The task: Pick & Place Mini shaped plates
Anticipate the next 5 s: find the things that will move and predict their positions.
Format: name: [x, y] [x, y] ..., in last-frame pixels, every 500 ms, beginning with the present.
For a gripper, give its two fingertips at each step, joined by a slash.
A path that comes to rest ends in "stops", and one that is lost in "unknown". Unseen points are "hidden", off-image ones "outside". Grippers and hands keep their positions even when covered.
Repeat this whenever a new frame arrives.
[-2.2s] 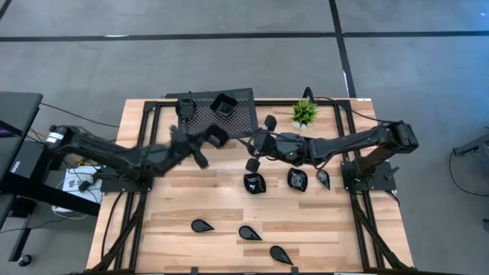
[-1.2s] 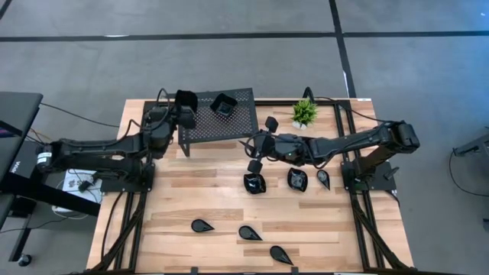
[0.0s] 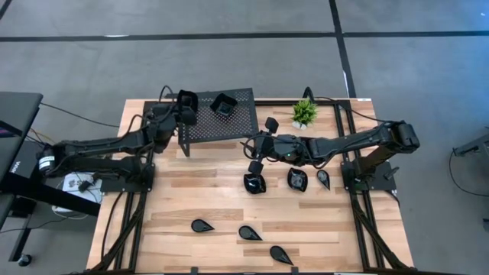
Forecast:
black leaf-shaped mini plate: [254, 183] [254, 183] [254, 183] [254, 183] [255, 183] [255, 183] [254, 184] [252, 189] [251, 189] [248, 189] [245, 189]
robot's left gripper: [179, 103]/[180, 103] [178, 102]/[182, 103] [199, 120]/[201, 123] [218, 174]/[217, 179] [241, 191]/[240, 196] [252, 194]/[250, 198] [252, 190]/[250, 194] [247, 194]/[245, 198] [249, 199]/[247, 203] [244, 199]/[242, 203] [244, 198]/[244, 199]
robot's right gripper: [240, 143]/[243, 138] [240, 143]/[243, 138] [242, 144]/[244, 139] [250, 158]/[252, 153] [263, 168]/[265, 163] [268, 166]/[271, 163] [260, 175]/[262, 172] [257, 176]/[259, 172] [256, 176]/[258, 172] [254, 176]/[257, 172] [252, 182]/[254, 178]

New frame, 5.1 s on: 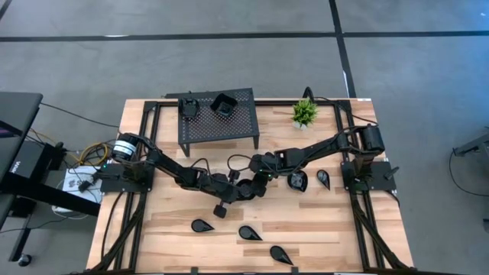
black leaf-shaped mini plate: [244, 189] [230, 184] [203, 152] [184, 113] [187, 107] stops
robot's left gripper: [244, 201]/[244, 201] [226, 204]/[226, 204] [199, 160]/[199, 160] [188, 125]/[188, 126] [188, 118]/[188, 118] [190, 110]/[190, 110] [190, 100]/[190, 101] [190, 100]/[192, 101] [197, 102]/[200, 104] [196, 111]/[198, 113] [192, 105]/[195, 107]

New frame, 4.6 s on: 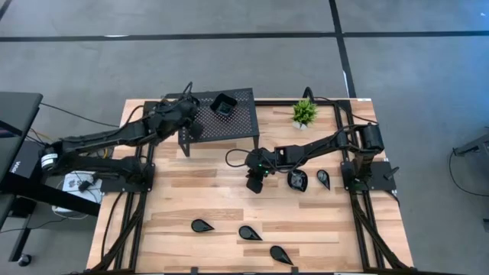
black leaf-shaped mini plate: [297, 180] [297, 180] [297, 180] [297, 180] [297, 180] [297, 180] [297, 179] [297, 179] [280, 184] [252, 188] [243, 182]
robot's left gripper: [194, 108]/[197, 110] [193, 105]/[196, 107] [188, 104]/[191, 106] [191, 106]/[193, 108] [200, 115]/[202, 118] [218, 158]/[218, 161] [224, 155]/[224, 159] [224, 155]/[224, 159] [224, 160]/[223, 164] [230, 185]/[227, 190] [236, 187]/[233, 194]
robot's right gripper: [246, 177]/[247, 173] [245, 177]/[246, 173] [245, 177]/[246, 173] [245, 177]/[246, 173] [244, 176]/[246, 172] [275, 191]/[277, 187] [292, 192]/[295, 187] [295, 191]/[297, 188] [285, 193]/[285, 193] [254, 198]/[254, 198] [251, 188]/[251, 188]

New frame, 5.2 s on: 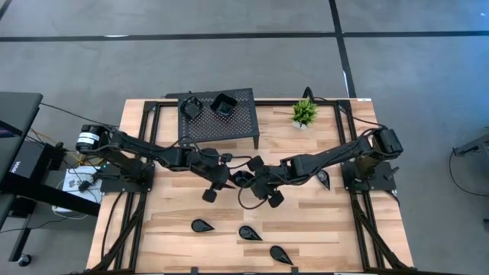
black leaf-shaped mini plate: [242, 180] [241, 179] [241, 178] [240, 162] [218, 123] [192, 102] [192, 104] stops
robot's left gripper: [237, 185]/[235, 189] [237, 185]/[237, 185] [237, 185]/[237, 185] [241, 179]/[241, 180] [215, 121]/[215, 121] [195, 105]/[195, 105] [197, 107]/[198, 108] [199, 109]/[202, 112] [220, 153]/[221, 157] [222, 174]/[221, 179] [222, 174]/[221, 178]
robot's right gripper: [251, 186]/[251, 186] [250, 187]/[249, 185] [246, 184]/[244, 180] [269, 156]/[269, 151] [277, 140]/[279, 135] [277, 138]/[279, 133] [277, 138]/[279, 133] [276, 137]/[278, 132] [273, 135]/[276, 130] [249, 161]/[249, 155] [247, 205]/[247, 200]

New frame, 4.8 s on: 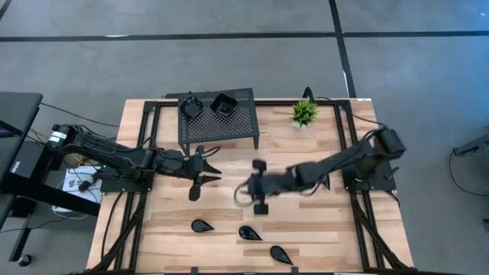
black teardrop mini plate: [249, 233] [249, 233] [249, 233] [250, 235] [249, 242] [245, 239] [245, 238] [245, 238] [245, 237] [245, 226] [254, 183]
robot's right gripper: [240, 194]/[240, 188] [270, 193]/[271, 188] [247, 232]/[246, 226] [249, 245]/[248, 240] [251, 242]/[250, 237] [248, 245]/[246, 240] [252, 246]/[249, 237] [251, 244]/[249, 238] [250, 242]/[248, 237] [248, 238]/[248, 237] [254, 210]/[253, 209]

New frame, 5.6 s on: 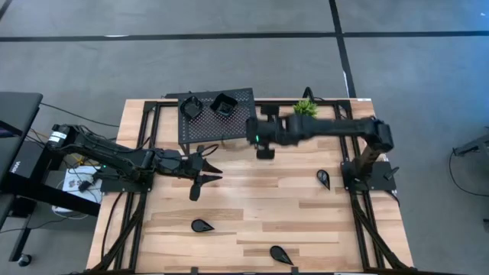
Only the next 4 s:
black teardrop mini plate: [264, 132] hidden hidden [274, 120] stops
robot's left gripper: [223, 173]/[222, 178] [222, 173]/[222, 178] [222, 173]/[222, 177] [222, 173]/[222, 177] [223, 166]/[223, 171] [223, 157]/[224, 161] [222, 154]/[223, 157] [197, 140]/[197, 140] [187, 126]/[187, 126]
robot's right gripper: [258, 132]/[258, 130] [258, 119]/[258, 119] [263, 126]/[263, 126] [283, 136]/[283, 136] [276, 156]/[276, 156] [275, 159]/[275, 159] [276, 159]/[276, 159] [289, 154]/[290, 154] [290, 142]/[290, 142]

